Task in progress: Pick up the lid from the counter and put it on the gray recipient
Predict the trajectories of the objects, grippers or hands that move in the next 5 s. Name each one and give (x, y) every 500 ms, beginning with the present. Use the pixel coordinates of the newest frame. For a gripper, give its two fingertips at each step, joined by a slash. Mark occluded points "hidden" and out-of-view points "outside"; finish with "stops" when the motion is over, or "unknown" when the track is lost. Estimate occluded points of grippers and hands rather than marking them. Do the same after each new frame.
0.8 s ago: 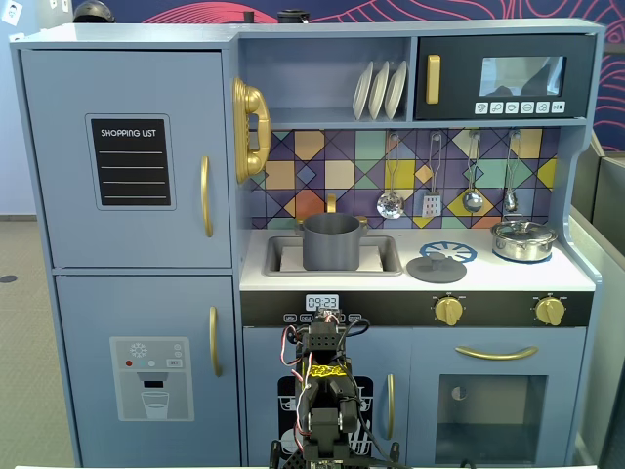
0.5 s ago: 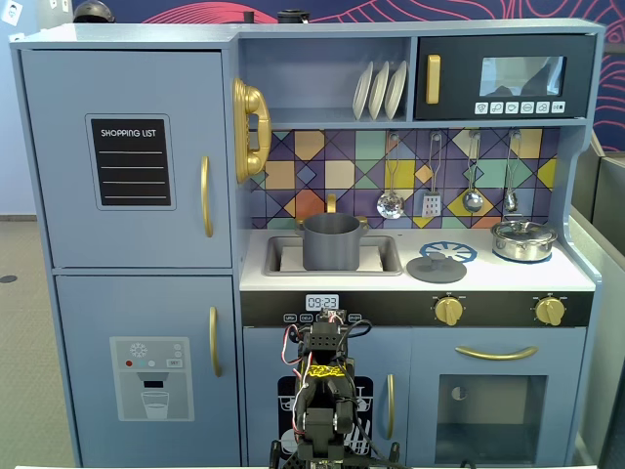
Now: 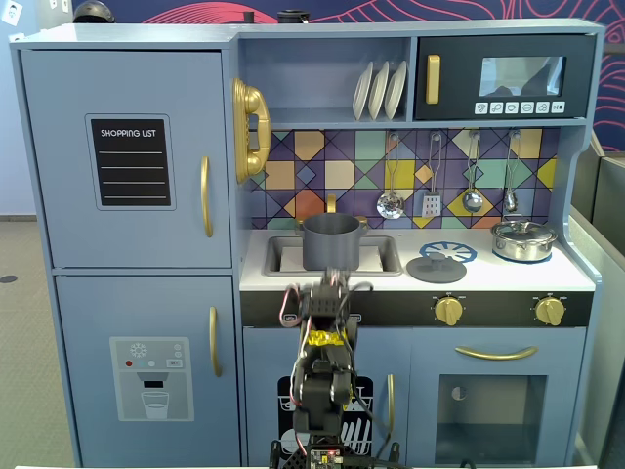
gray pot lid: (436, 269) (436, 269) (436, 269) (436, 269) (436, 269) (436, 269) (442, 269) (415, 226) (364, 213) (338, 214) (332, 218)
black robot gripper: (332, 308)/(338, 308) (364, 262)/(383, 266) (400, 266)/(422, 271) (422, 262)/(444, 268) (429, 256)/(450, 263) (431, 256)/(453, 263) (437, 257)/(452, 261) (410, 215)/(422, 218) (359, 202)/(371, 203) (333, 203)/(345, 204) (326, 207)/(338, 208)

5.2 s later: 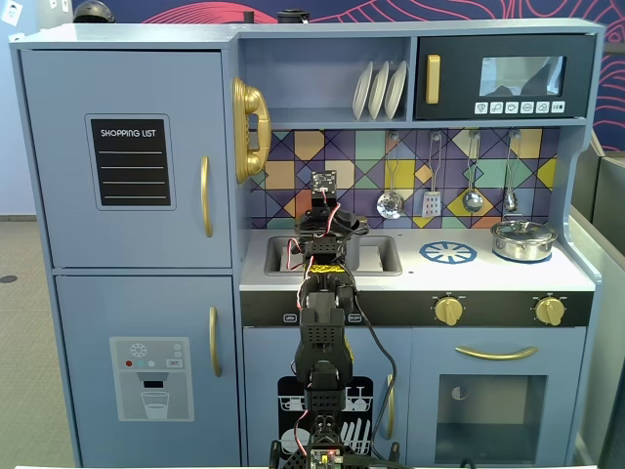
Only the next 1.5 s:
black robot gripper: (323, 209)/(335, 209) (323, 212)/(343, 213) (314, 214)/(334, 215) (321, 303)/(331, 303)

